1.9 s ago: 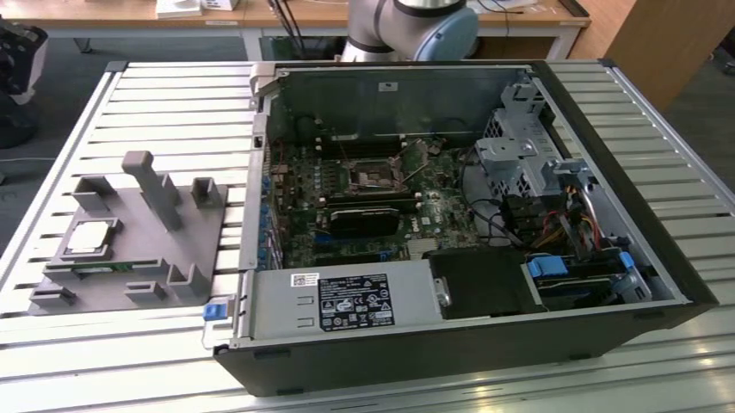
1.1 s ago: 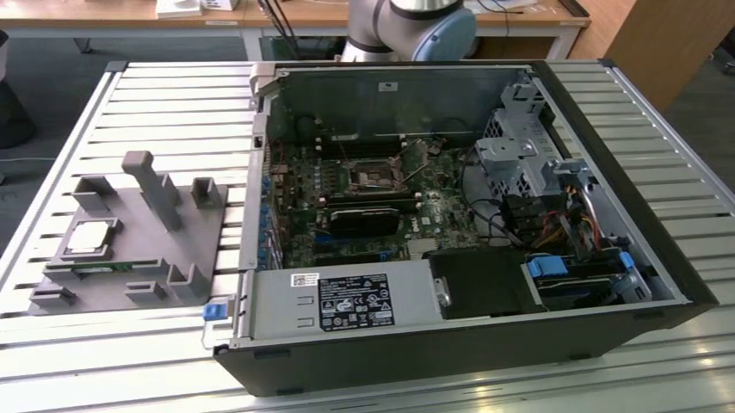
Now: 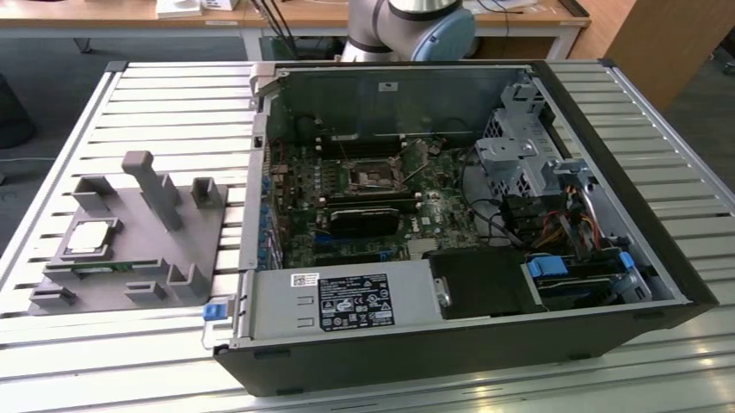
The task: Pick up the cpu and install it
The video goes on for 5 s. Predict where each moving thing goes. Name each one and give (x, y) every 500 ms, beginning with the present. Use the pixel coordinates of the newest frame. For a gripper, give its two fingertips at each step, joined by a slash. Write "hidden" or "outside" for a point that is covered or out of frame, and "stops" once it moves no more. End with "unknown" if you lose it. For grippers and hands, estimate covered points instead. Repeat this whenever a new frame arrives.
gripper: outside outside (1, 146)/(0, 146) (7, 152)/(6, 152) (13, 158)/(12, 158) (27, 164)/(8, 164) (41, 168)/outside (51, 171)/outside (58, 176)/outside (61, 181)/outside (64, 186)/(5, 187)

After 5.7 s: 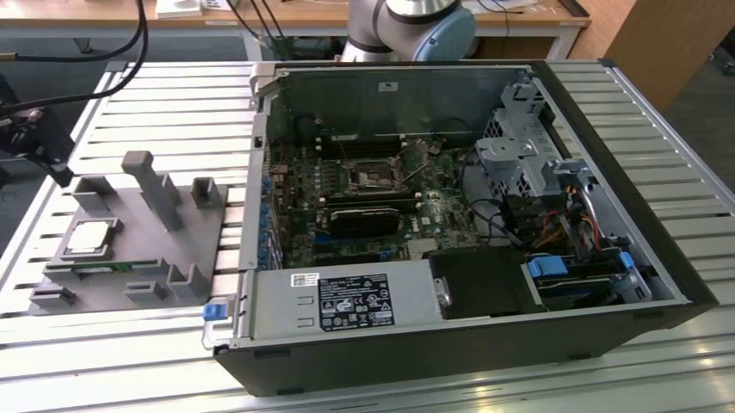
gripper: (70, 193)/(11, 195) (73, 198)/(15, 200) (77, 203)/(19, 205) (80, 206)/(23, 208) (81, 208)/(24, 210) (82, 209)/(26, 211) (85, 212)/(29, 214) (87, 215)/(32, 217) (90, 219)/(35, 221) (92, 223)/(38, 225) (95, 226)/(42, 228)

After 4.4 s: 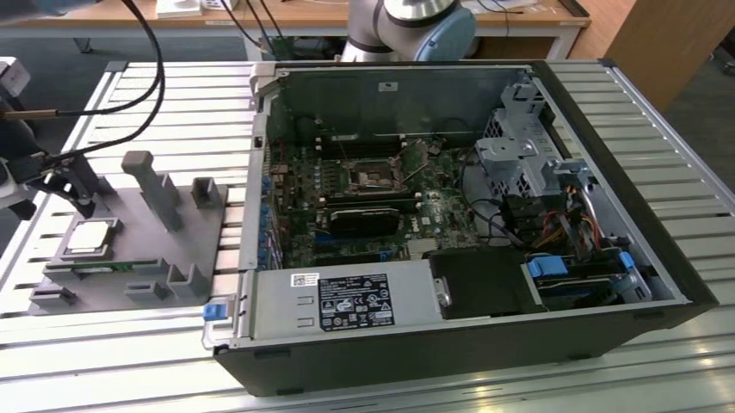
gripper: (92, 222)/(37, 224) (95, 225)/(41, 227) (97, 227)/(44, 230) (101, 230)/(48, 233) (104, 233)/(52, 236) (107, 236)/(55, 239) (109, 239)/(58, 241) (111, 240)/(61, 242) (112, 241)/(63, 244) (111, 243)/(67, 245) (110, 244)/(72, 246)

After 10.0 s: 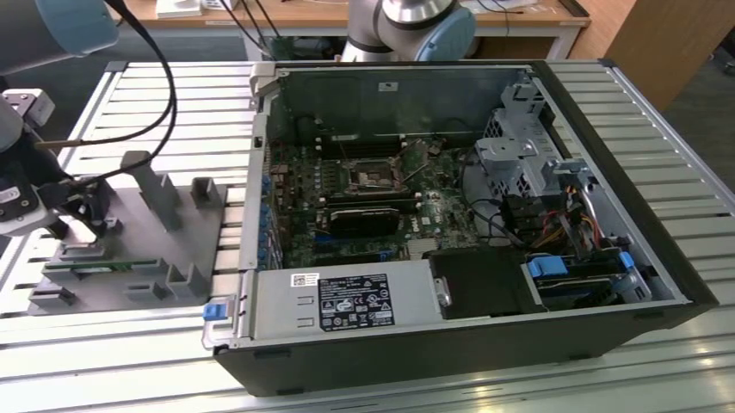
silver square CPU: (82, 231) (76, 225) (70, 220) (65, 216) (62, 212) (59, 208) (55, 204) (53, 202) (50, 199) (48, 197) (44, 193)
gripper: (103, 240)/(70, 242) (99, 236)/(65, 237) (94, 231)/(59, 232) (89, 226)/(53, 228) (85, 221)/(48, 223) (81, 218)/(44, 219) (78, 214)/(41, 216) (76, 211)/(38, 213) (73, 209)/(35, 210) (71, 207)/(33, 208) (68, 203)/(29, 205)

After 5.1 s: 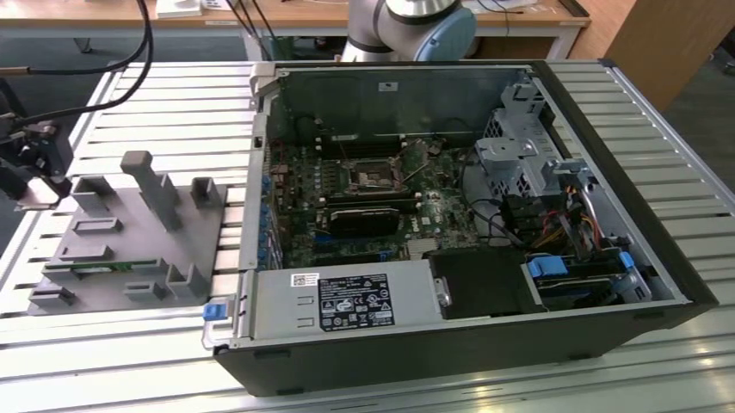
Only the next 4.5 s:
silver square CPU: (44, 193) (40, 189) (37, 186) (35, 183) (33, 181) (29, 177) (25, 173) (21, 170) (16, 165) (9, 158)
gripper: (68, 203)/(29, 204) (65, 199)/(25, 201) (62, 196)/(22, 198) (60, 194)/(20, 196) (58, 192)/(18, 194) (57, 191)/(16, 192) (54, 187)/(12, 189) (50, 183)/(8, 184) (44, 177)/(1, 178) (37, 169)/outside

